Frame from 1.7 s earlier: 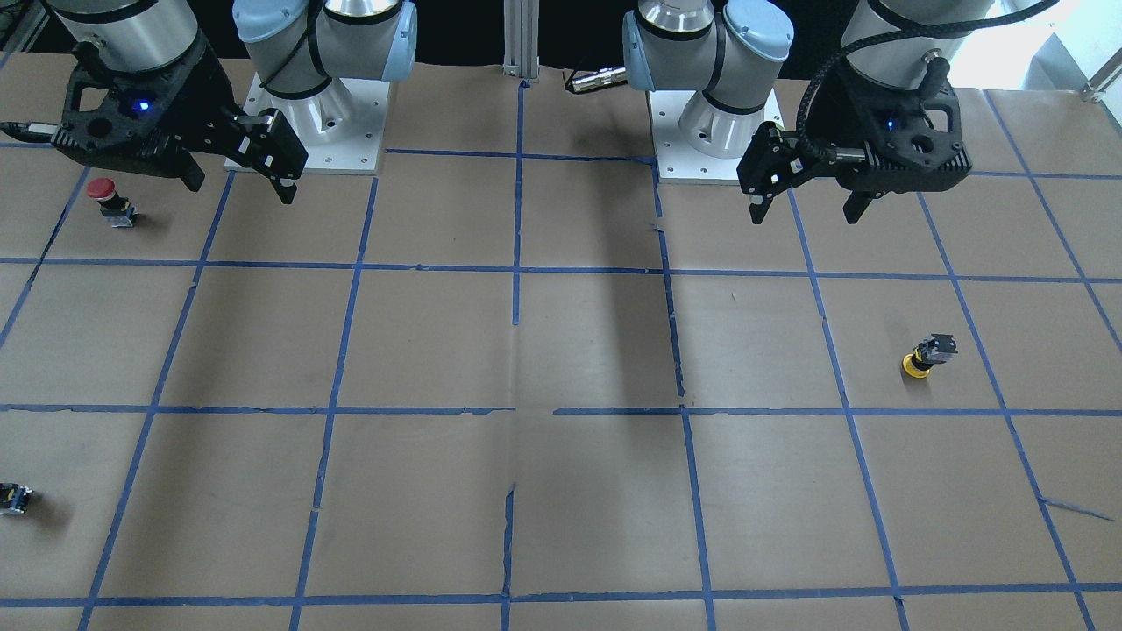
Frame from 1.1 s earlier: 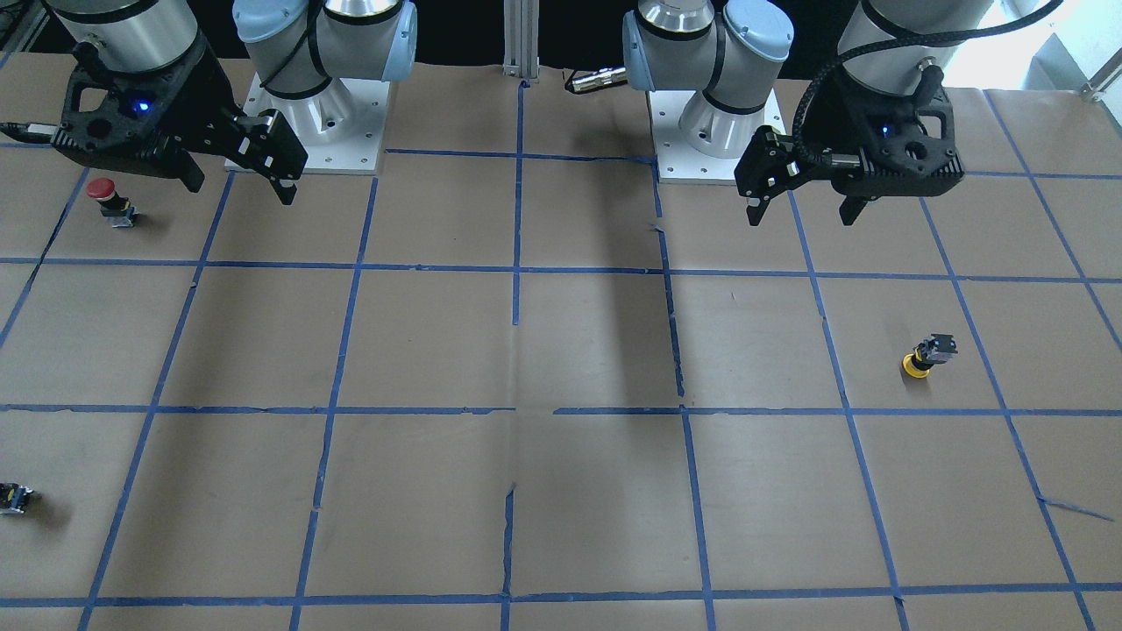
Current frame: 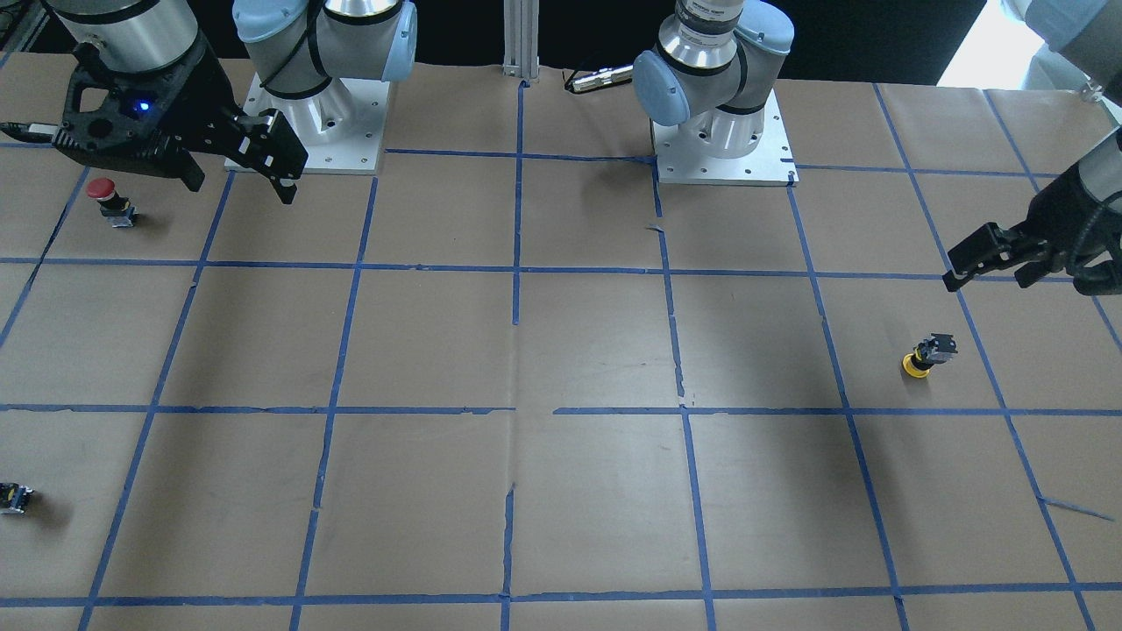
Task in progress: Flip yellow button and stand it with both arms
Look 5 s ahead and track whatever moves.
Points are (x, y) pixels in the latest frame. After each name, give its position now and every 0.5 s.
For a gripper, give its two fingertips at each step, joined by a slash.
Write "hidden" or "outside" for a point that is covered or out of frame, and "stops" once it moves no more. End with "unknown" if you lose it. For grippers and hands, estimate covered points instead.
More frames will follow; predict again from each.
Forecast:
yellow push button: (929, 356) (929, 356) (929, 356) (929, 356) (929, 356) (929, 356) (934, 360) (909, 358) (798, 339) (686, 321) (621, 277)
robot's left gripper: (1014, 283)/(948, 287) (1025, 338)/(966, 338) (996, 344)/(943, 343) (956, 342)/(905, 338) (957, 346)/(909, 344) (961, 350)/(912, 348) (948, 352)/(922, 351) (953, 364)/(927, 361) (867, 367)/(842, 360) (715, 334)/(696, 321) (595, 256)/(586, 231)
robot's right gripper: (287, 198)/(203, 186) (287, 197)/(203, 186) (287, 198)/(203, 186) (287, 198)/(203, 186) (256, 210)/(175, 193) (198, 227)/(129, 196) (232, 232)/(174, 204) (310, 211)/(257, 194) (371, 205)/(318, 187) (428, 200)/(388, 181) (441, 240)/(428, 208)

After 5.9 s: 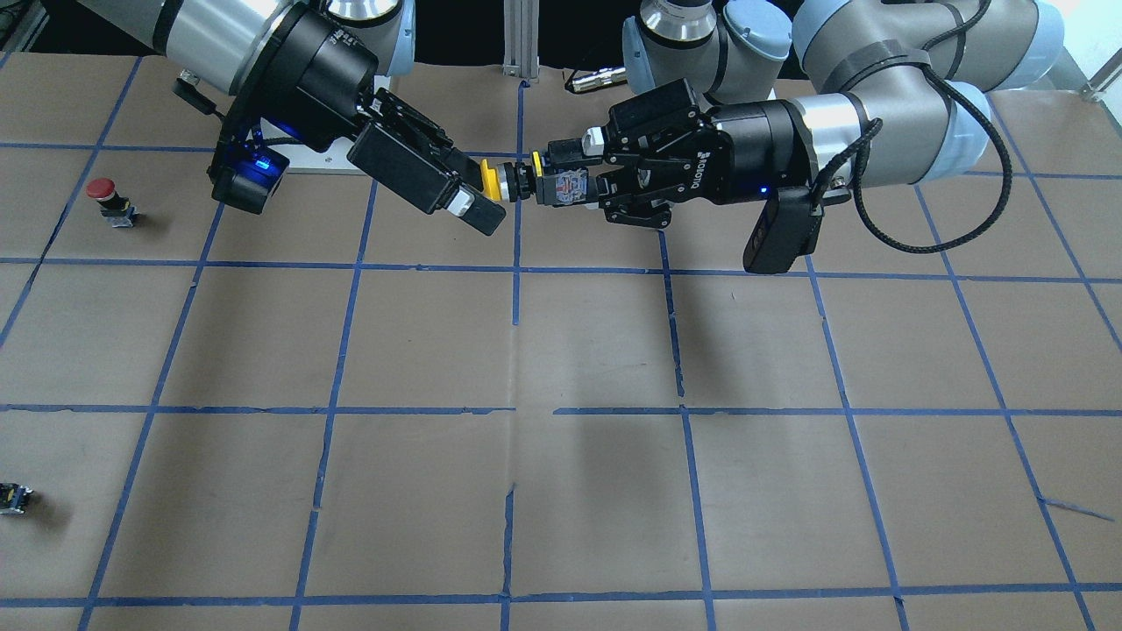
yellow push button: (536, 182) (536, 184) (535, 186) (503, 203) (470, 219) (381, 237) (278, 256) (174, 275) (128, 294) (84, 314) (60, 328)
robot's left gripper: (547, 192)/(546, 158) (547, 192)/(546, 159) (547, 195)/(546, 162) (552, 202)/(552, 152) (565, 212)/(565, 141) (595, 268)/(567, 219) (659, 307)/(597, 285) (773, 301)/(697, 300) (807, 267)/(726, 268) (816, 251)/(735, 251) (814, 251)/(731, 249)
robot's right gripper: (495, 221)/(485, 185) (503, 215)/(492, 182) (512, 213)/(506, 197) (517, 207)/(511, 191) (466, 236)/(464, 218) (355, 297)/(350, 281) (273, 300)/(250, 286) (155, 301)/(133, 280) (83, 311)/(64, 285) (54, 328)/(39, 302) (33, 349)/(23, 322)

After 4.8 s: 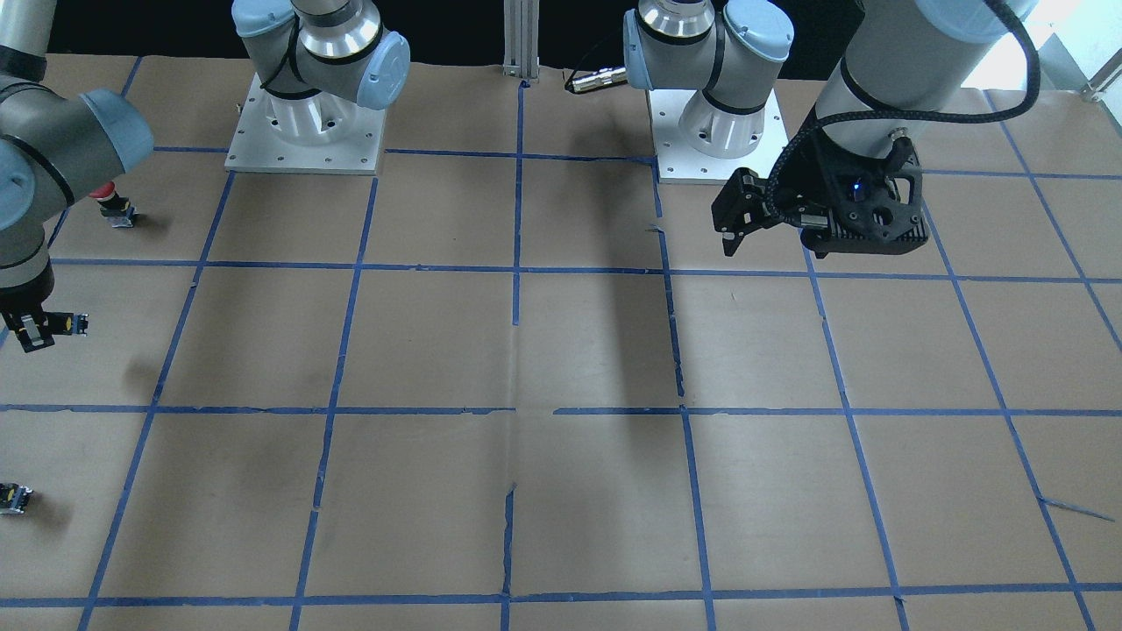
robot's right gripper: (34, 341)/(22, 315) (35, 353)/(27, 327) (39, 351)/(31, 326) (41, 352)/(34, 326) (43, 353)/(30, 319) (47, 358)/(21, 303) (42, 352)/outside (48, 329)/outside (149, 263)/(78, 228) (290, 210)/(206, 194) (327, 209)/(246, 201)

